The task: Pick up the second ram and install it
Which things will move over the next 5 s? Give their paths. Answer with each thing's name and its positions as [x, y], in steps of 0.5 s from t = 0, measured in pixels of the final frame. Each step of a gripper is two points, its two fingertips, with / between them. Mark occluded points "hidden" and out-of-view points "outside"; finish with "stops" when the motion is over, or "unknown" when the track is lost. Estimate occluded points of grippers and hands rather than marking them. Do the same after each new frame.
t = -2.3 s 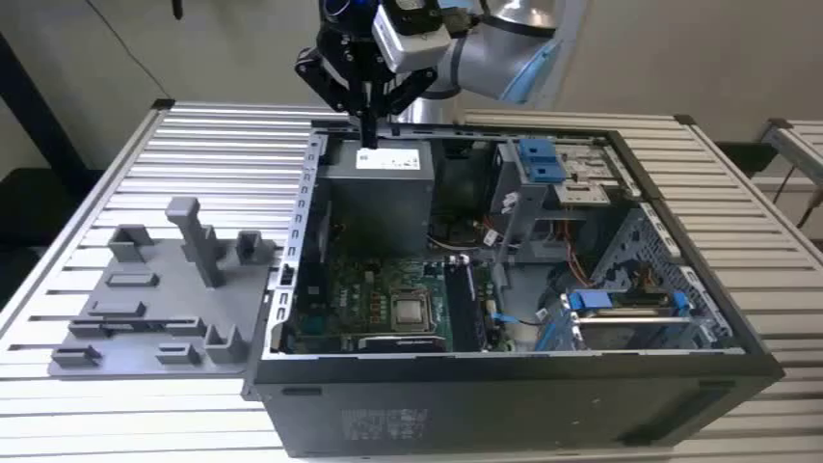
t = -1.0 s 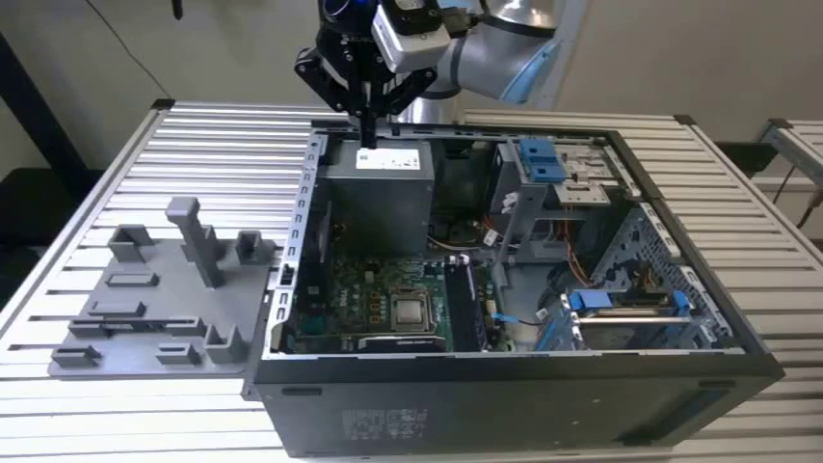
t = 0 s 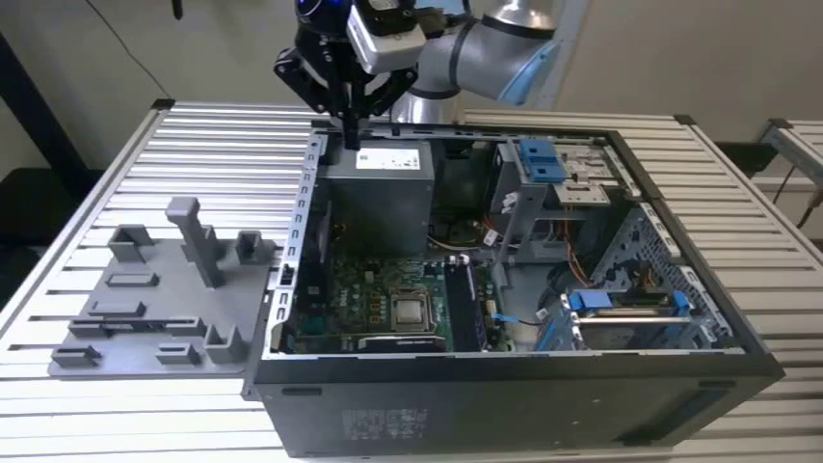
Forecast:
gripper: [353, 144]/[353, 144] [345, 144]/[345, 144] [338, 145]/[337, 145] [330, 145]/[330, 145] [323, 145]/[323, 145] [316, 146]/[316, 146] [310, 146]/[309, 146] [303, 147]/[303, 147] [296, 147]/[295, 147] [288, 148]/[288, 148] [280, 148]/[279, 148]

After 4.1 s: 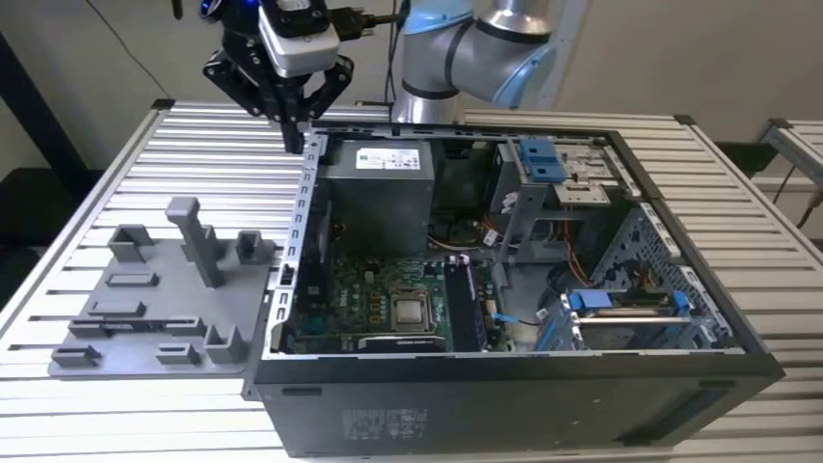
gripper: [294, 147]/[294, 147] [287, 148]/[286, 148] [278, 148]/[278, 148] [269, 149]/[269, 149] [260, 150]/[260, 150] [249, 151]/[249, 151] [241, 152]/[240, 152] [232, 153]/[231, 153] [224, 153]/[224, 153] [216, 154]/[216, 154] [209, 155]/[208, 155]

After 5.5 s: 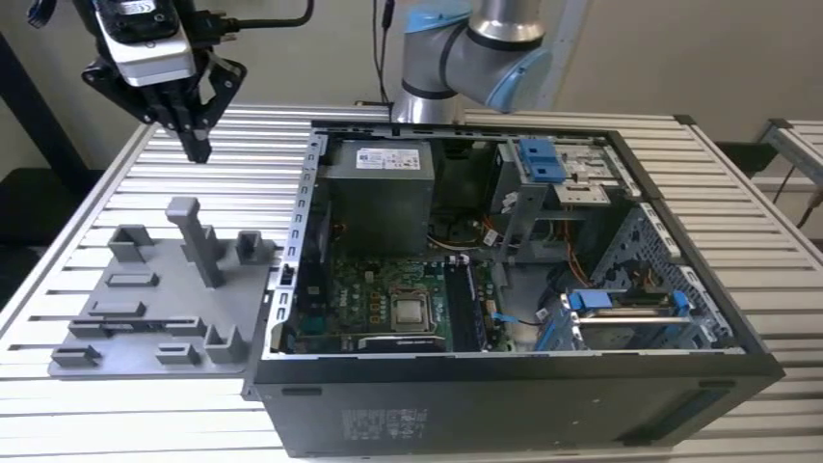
gripper: [201, 155]/[200, 155] [193, 156]/[193, 156] [186, 157]/[186, 157] [179, 158]/[178, 158] [171, 158]/[170, 158] [163, 159]/[162, 159] [155, 160]/[154, 160] [146, 161]/[145, 161] [135, 163]/[135, 163] [121, 164]/[121, 164] [106, 165]/[106, 165]

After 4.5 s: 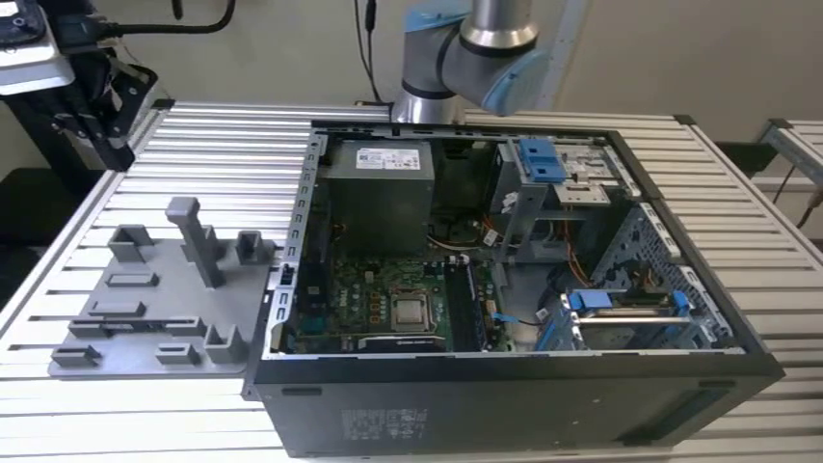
gripper: [121, 164]/[121, 164] [106, 165]/[106, 165] [93, 165]/[93, 165] [80, 166]/[80, 166] [75, 166]/[74, 166] [74, 166]/[74, 166] [73, 169]/[72, 169] [70, 173]/[69, 173] [67, 178]/[66, 178] [63, 185]/[62, 185] [60, 193]/[59, 193]

